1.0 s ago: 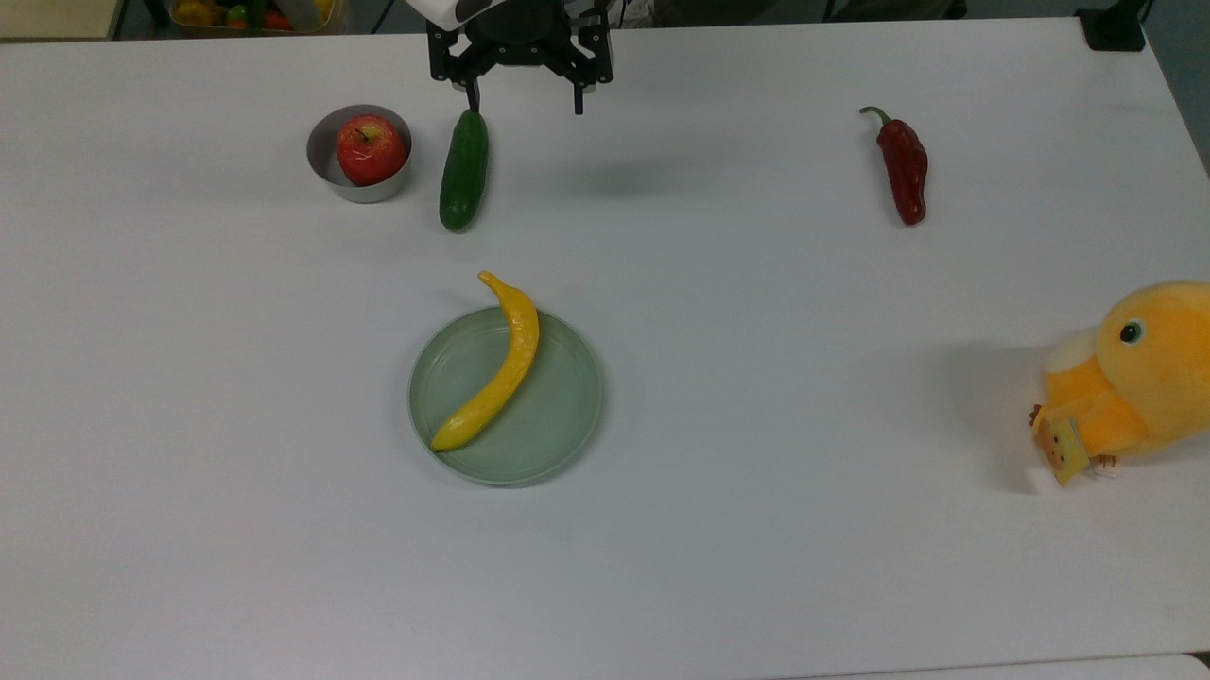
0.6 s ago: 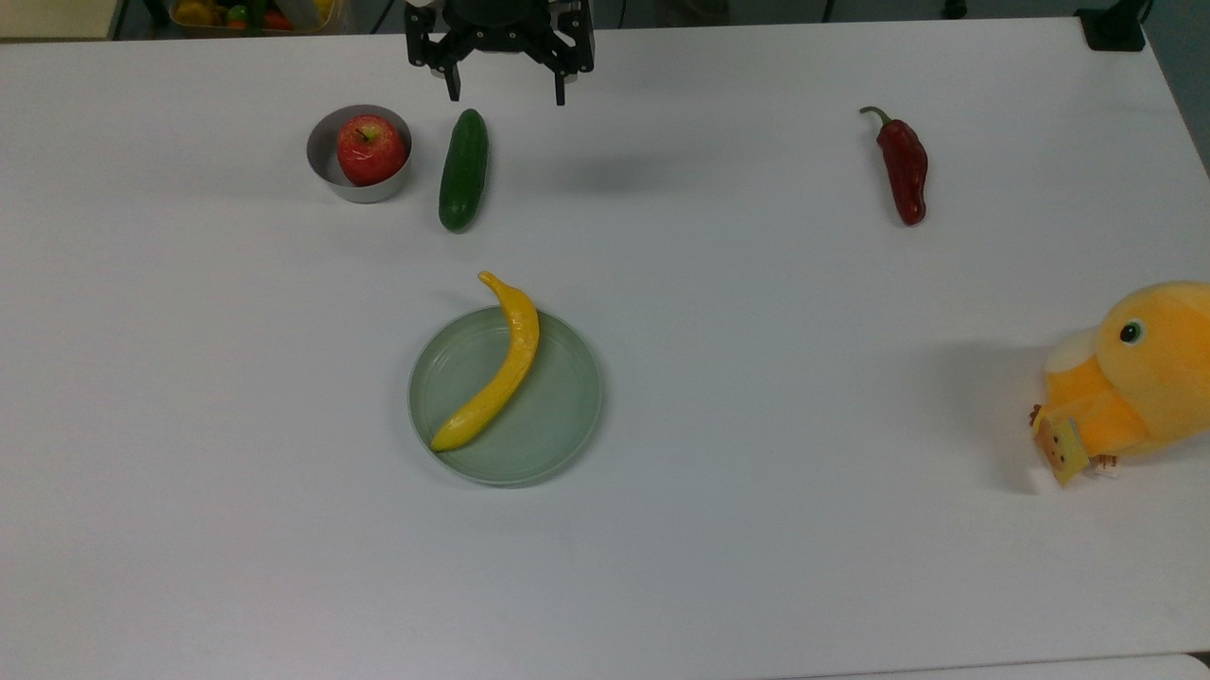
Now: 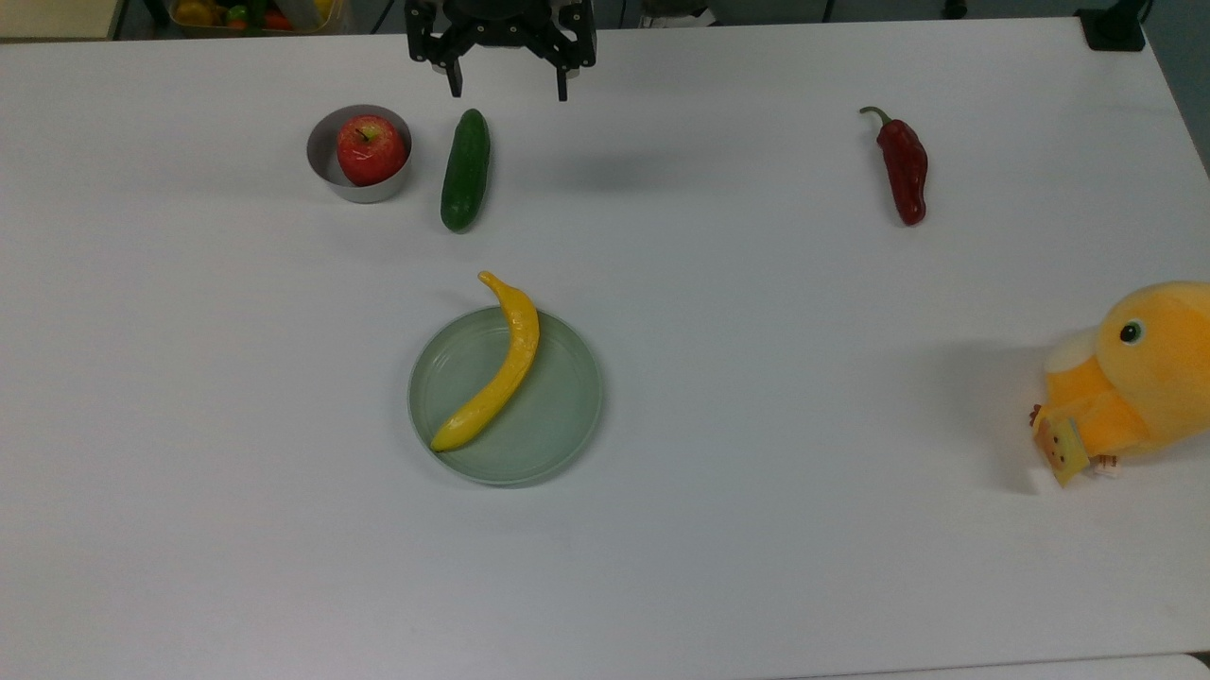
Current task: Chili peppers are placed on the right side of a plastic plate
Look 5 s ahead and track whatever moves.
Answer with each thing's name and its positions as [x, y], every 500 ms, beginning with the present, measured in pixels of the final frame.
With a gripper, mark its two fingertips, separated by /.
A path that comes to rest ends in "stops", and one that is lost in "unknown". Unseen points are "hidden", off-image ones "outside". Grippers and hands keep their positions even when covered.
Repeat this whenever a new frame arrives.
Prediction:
red chili pepper: [904, 168] [904, 168] [904, 168] [904, 168] [904, 168] [904, 172] [847, 195] [653, 249] [499, 275] [387, 311] [359, 355]
gripper: [462, 90]/[557, 92] [612, 74]/[707, 69] [824, 68]/[913, 57] [867, 115]/[942, 109] [873, 158]/[930, 156] [885, 165]/[913, 164] [832, 188]/[864, 188] [637, 240]/[671, 244] [483, 267]/[519, 272] [372, 305]/[408, 312] [339, 352]/[375, 360]

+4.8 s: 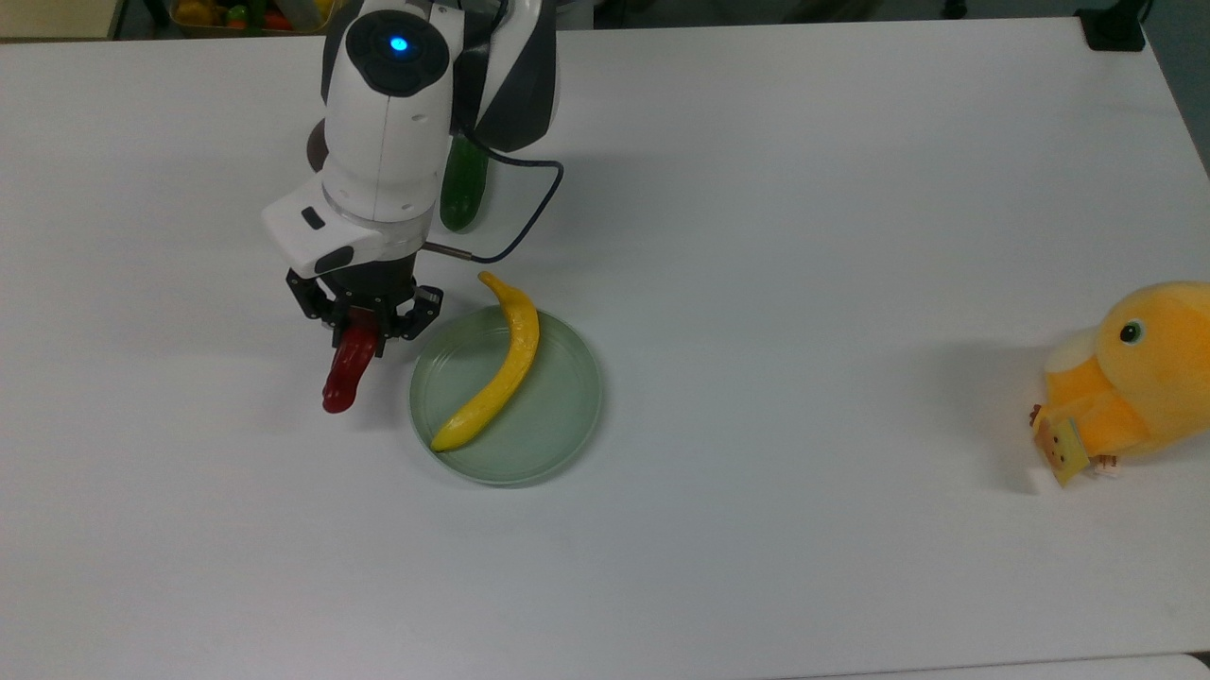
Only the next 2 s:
gripper: [346, 343]/[383, 351] [332, 355]/[387, 366] [319, 346]/[395, 363] [346, 222]/[440, 240] [397, 103]/[491, 112]

